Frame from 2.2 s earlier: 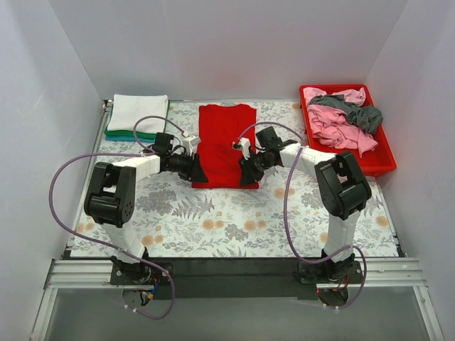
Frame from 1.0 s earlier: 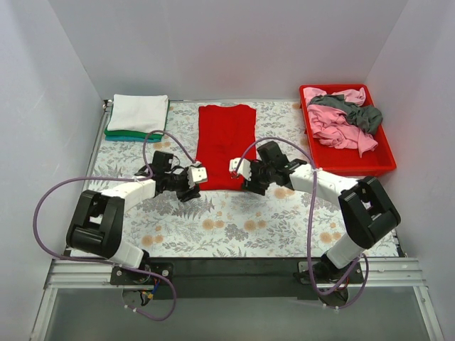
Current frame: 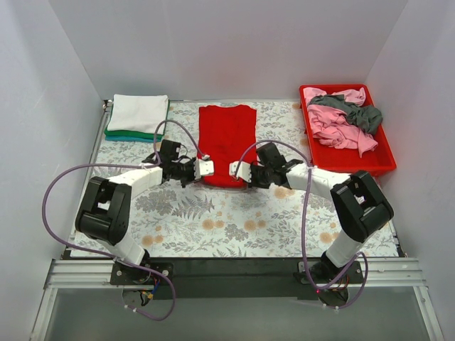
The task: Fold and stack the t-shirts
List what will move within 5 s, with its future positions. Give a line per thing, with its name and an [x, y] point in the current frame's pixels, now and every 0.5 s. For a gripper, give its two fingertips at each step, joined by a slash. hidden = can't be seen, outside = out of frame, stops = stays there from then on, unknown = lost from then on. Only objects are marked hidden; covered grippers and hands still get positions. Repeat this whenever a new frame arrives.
red t-shirt: [227, 146] [227, 154] [228, 187] [229, 185] [231, 177] [233, 173] [233, 170] stops
robot's left gripper: [203, 178]/[203, 179] [202, 168]/[202, 169] [197, 195]/[197, 196] [204, 160]/[204, 161] [209, 150]/[209, 151] [211, 146]/[211, 147] [205, 132]/[208, 137] [214, 152]/[218, 153] [212, 182]/[216, 177] [209, 159]/[211, 156] [212, 148]/[213, 146]
robot's right gripper: [252, 181]/[252, 181] [256, 171]/[256, 171] [257, 203]/[257, 203] [260, 173]/[260, 173] [261, 161]/[261, 161] [262, 155]/[262, 155] [261, 142]/[264, 133] [249, 147]/[256, 140] [242, 183]/[247, 185] [249, 157]/[251, 157] [247, 149]/[248, 149]

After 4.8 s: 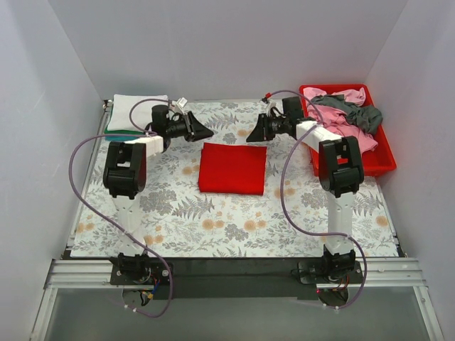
red t-shirt: [232, 168] [231, 167] [231, 167] [231, 167] [231, 167] [231, 167] [232, 166] [232, 166] [231, 166] [229, 166] [210, 141]
robot's left gripper: [212, 135]/[213, 133] [205, 146]/[207, 142] [163, 137]/[168, 132] [154, 165]/[160, 155] [155, 171]/[162, 161] [158, 172]/[164, 162] [182, 174]/[188, 161] [198, 171]/[204, 155] [207, 164]/[210, 152] [211, 158]/[211, 157] [203, 125]/[205, 124]
robot's right gripper: [246, 140]/[248, 140] [252, 140]/[253, 140] [218, 135]/[224, 125] [198, 192]/[200, 182] [198, 193]/[201, 184] [200, 186]/[200, 186] [201, 174]/[201, 174] [201, 176]/[201, 176] [198, 175]/[198, 175] [196, 172]/[197, 171] [219, 157]/[231, 137]

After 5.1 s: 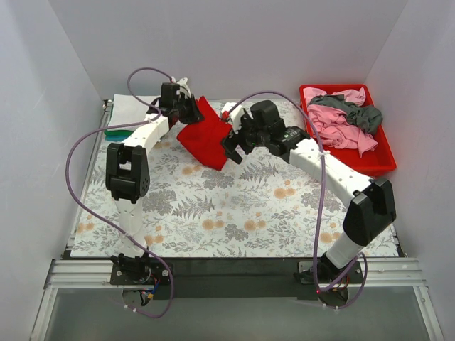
red t-shirt: [206, 135] [195, 121] [186, 116] [177, 108] [173, 99] [172, 94] [168, 96] [156, 103] [147, 107] [143, 110] [139, 113]
robot's left gripper: [202, 118]/[203, 118] [189, 102]/[190, 102] [181, 97]/[182, 98] [174, 90]/[176, 90] [170, 80]/[172, 81] [168, 75]/[170, 76] [162, 77]/[163, 77] [145, 86]/[146, 86] [129, 90]/[131, 90] [113, 99]/[124, 100] [90, 89]/[112, 90]
robot's right gripper: [224, 154]/[236, 134] [237, 164]/[249, 145] [237, 164]/[249, 145] [237, 164]/[249, 145] [236, 164]/[249, 145] [236, 164]/[249, 145] [236, 164]/[248, 146] [233, 165]/[245, 148] [232, 168]/[244, 152] [230, 168]/[242, 152] [252, 149]/[268, 135]

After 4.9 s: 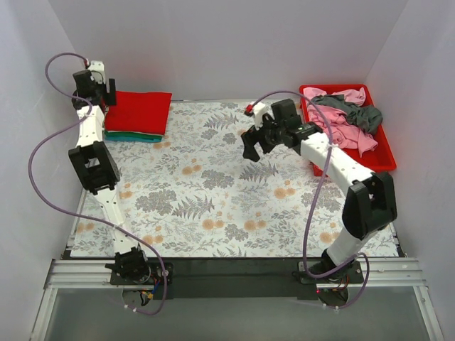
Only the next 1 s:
robot's left gripper: [91, 96]/[112, 97] [149, 82]/[172, 86] [181, 171]/[201, 174]
robot's right gripper: [244, 155]/[258, 141] [299, 137]/[319, 127] [300, 184]/[318, 175]

